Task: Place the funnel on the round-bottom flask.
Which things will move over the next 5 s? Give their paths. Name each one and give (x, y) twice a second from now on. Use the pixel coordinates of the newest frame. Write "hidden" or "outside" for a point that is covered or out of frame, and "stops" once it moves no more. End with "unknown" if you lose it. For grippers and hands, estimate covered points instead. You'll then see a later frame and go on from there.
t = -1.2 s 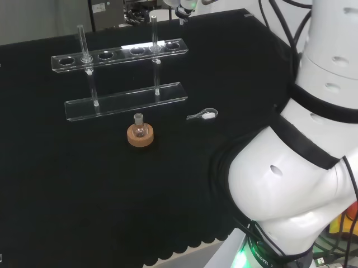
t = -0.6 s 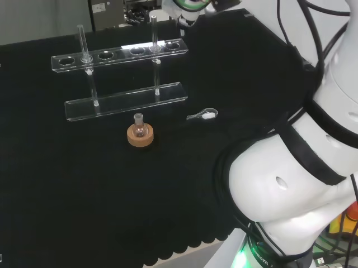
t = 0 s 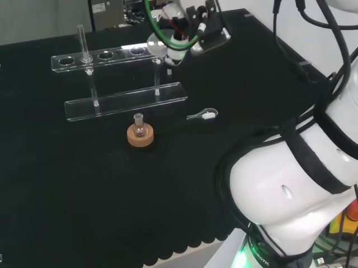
translucent plastic funnel: (163, 51) (154, 63) (145, 75) (138, 83) (135, 85) (134, 87) (136, 88) (135, 92) (135, 93) (136, 94) (135, 97)
robot's hand: (166, 50) (154, 70) (147, 80) (140, 82) (135, 86) (134, 86) (136, 88) (136, 90) (136, 92) (136, 94) (134, 97)

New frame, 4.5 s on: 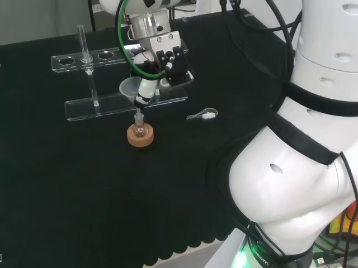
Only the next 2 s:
translucent plastic funnel: (136, 94) (135, 97) (135, 100) (137, 104) (137, 105)
robot's hand: (136, 94) (134, 97) (132, 95) (136, 91) (135, 81)

